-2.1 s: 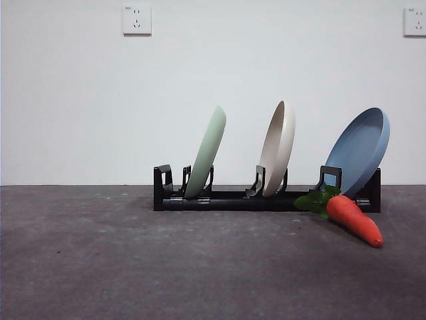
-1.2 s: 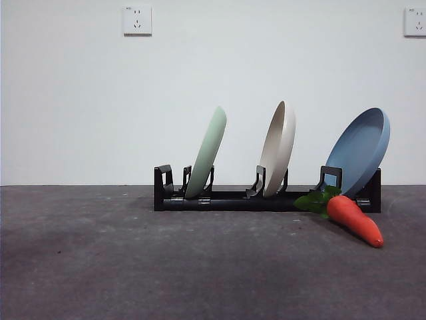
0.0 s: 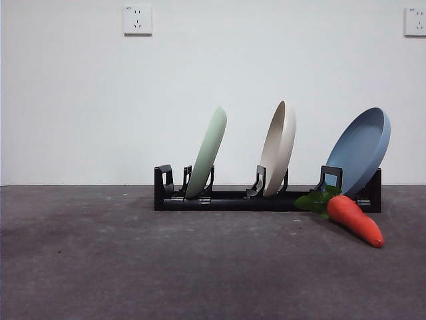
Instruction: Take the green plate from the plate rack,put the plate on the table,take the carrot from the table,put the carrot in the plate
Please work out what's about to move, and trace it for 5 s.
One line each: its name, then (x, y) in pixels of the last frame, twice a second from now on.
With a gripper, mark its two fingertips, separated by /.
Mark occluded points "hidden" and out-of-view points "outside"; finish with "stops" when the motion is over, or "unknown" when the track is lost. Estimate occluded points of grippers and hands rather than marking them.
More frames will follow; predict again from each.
green plate: (206, 152) (206, 152) (206, 152) (206, 152) (207, 150) (209, 120) (205, 63) (200, 115) (206, 220) (208, 229) (209, 231)
left gripper: outside (148, 32)/(186, 6) (190, 101)/(227, 93) (201, 120)/(230, 116) (216, 126)/(228, 123) (225, 97)/(227, 94) (221, 39)/(225, 35) (217, 106)/(222, 98) (220, 216)/(230, 209) (226, 167)/(251, 185) outside
right gripper: outside outside outside outside outside outside outside outside outside (357, 102)/(416, 127) (329, 183)/(387, 192)

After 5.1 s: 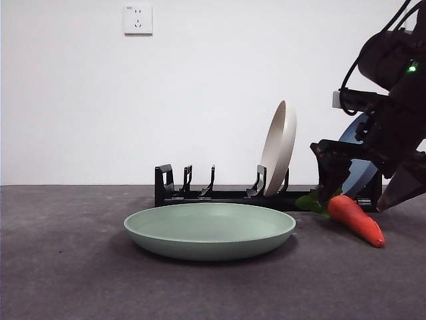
orange carrot with green leaves: (344, 215) (345, 212) (320, 196) (215, 185) (206, 217) stops
right gripper: (322, 205)/(379, 209) (327, 219)/(376, 220) (308, 205)/(336, 199) (203, 192)/(234, 187) (194, 210)/(237, 215) (292, 67)/(365, 108) outside outside outside outside outside

